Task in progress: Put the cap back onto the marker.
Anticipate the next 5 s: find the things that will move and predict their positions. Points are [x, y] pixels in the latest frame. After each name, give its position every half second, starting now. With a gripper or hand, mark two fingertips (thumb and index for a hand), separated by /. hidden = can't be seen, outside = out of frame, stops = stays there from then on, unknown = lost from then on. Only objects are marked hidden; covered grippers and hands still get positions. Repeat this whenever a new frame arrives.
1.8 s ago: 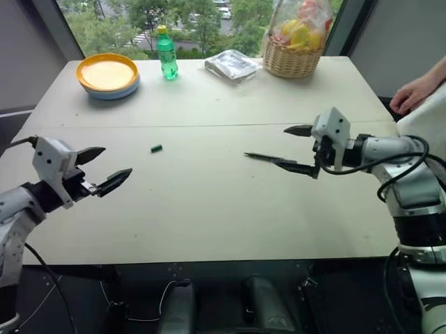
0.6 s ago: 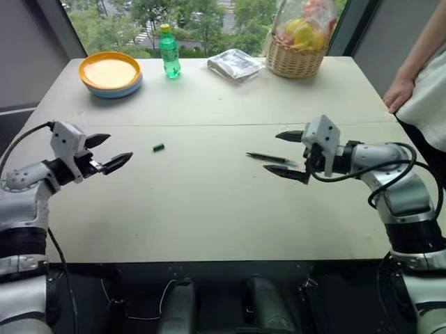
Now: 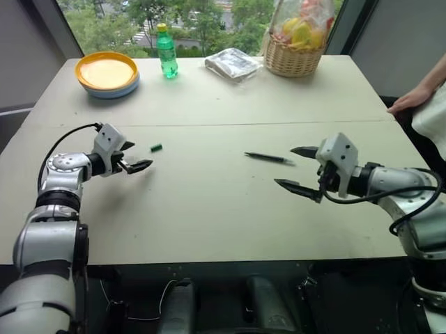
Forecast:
green marker cap: [157, 148] [157, 148] [157, 148] [160, 147] [162, 147] [164, 147] [167, 148] [167, 149] [172, 146] [175, 150] [172, 161]
left gripper: [135, 144]/[153, 161] [144, 145]/[163, 159] [150, 144]/[169, 156] [157, 144]/[171, 153] [161, 145]/[172, 152] [162, 145]/[171, 151] [165, 147]/[170, 151] [165, 148]/[168, 151] [170, 145]/[173, 149] [174, 149]/[176, 153] [170, 159]/[173, 164]
right gripper: [290, 150]/[274, 180] [303, 151]/[286, 181] [315, 151]/[296, 182] [322, 153]/[301, 182] [323, 153]/[302, 182] [323, 151]/[302, 181] [321, 150]/[300, 180] [314, 149]/[295, 179] [299, 149]/[282, 178] [285, 151]/[270, 178] [279, 152]/[267, 174]
human hand: [392, 113]/[387, 111] [404, 117]/[399, 121] [407, 119]/[401, 122] [405, 119]/[399, 121] [403, 119]/[397, 120] [402, 120]/[396, 120] outside outside outside outside outside

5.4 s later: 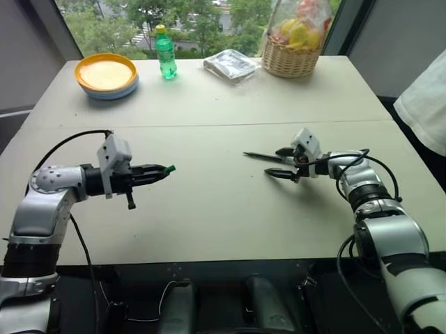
green marker cap: [169, 170] [172, 171] [176, 173] [180, 177] [185, 174] [190, 172] [193, 172] [195, 173] [196, 175] [194, 182] [193, 183]
slim black marker: [271, 159] [269, 159] [263, 160] [254, 163] [243, 168] [236, 169] [233, 171] [232, 172] [229, 175] [225, 180] [222, 181]
left gripper: [167, 168]/[170, 173] [170, 168]/[173, 175] [174, 171]/[177, 177] [179, 174]/[181, 180] [184, 171]/[186, 177] [189, 169]/[191, 175] [192, 169]/[194, 175] [194, 170]/[195, 176] [194, 173]/[196, 179] [193, 179]/[193, 186] [192, 180]/[192, 187]
right gripper: [275, 152]/[264, 170] [272, 155]/[266, 165] [267, 158]/[265, 162] [259, 160]/[257, 165] [248, 165]/[247, 171] [243, 166]/[242, 172] [240, 167]/[239, 174] [238, 169]/[237, 175] [235, 173]/[235, 179] [231, 177]/[230, 183] [227, 178]/[226, 184]

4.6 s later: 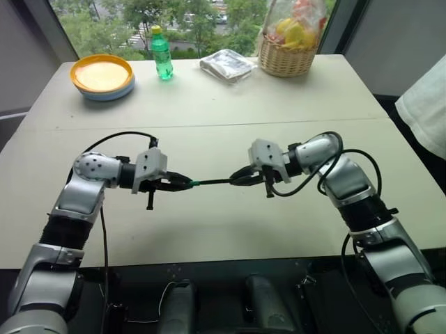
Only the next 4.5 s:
green marker cap: [193, 184] [193, 183] [192, 180] [192, 177] [209, 168] [250, 145] [297, 139] [325, 149] [324, 152] [328, 154]
slim black marker: [224, 181] [221, 182] [220, 179] [220, 176] [235, 168] [273, 152] [311, 153] [338, 164] [337, 167] [334, 175]
left gripper: [192, 180]/[192, 187] [192, 180]/[192, 186] [192, 177]/[192, 184] [192, 174]/[192, 181] [188, 171]/[191, 182] [178, 164]/[188, 186] [184, 143]/[197, 169] [201, 97]/[212, 127] [202, 133]/[208, 164] [202, 131]/[208, 163]
right gripper: [230, 177]/[229, 184] [226, 178]/[226, 184] [226, 175]/[225, 181] [226, 172]/[225, 179] [241, 165]/[240, 171] [279, 151]/[276, 156] [318, 155]/[313, 159] [344, 166]/[338, 169] [343, 169]/[337, 173] [352, 167]/[321, 173]

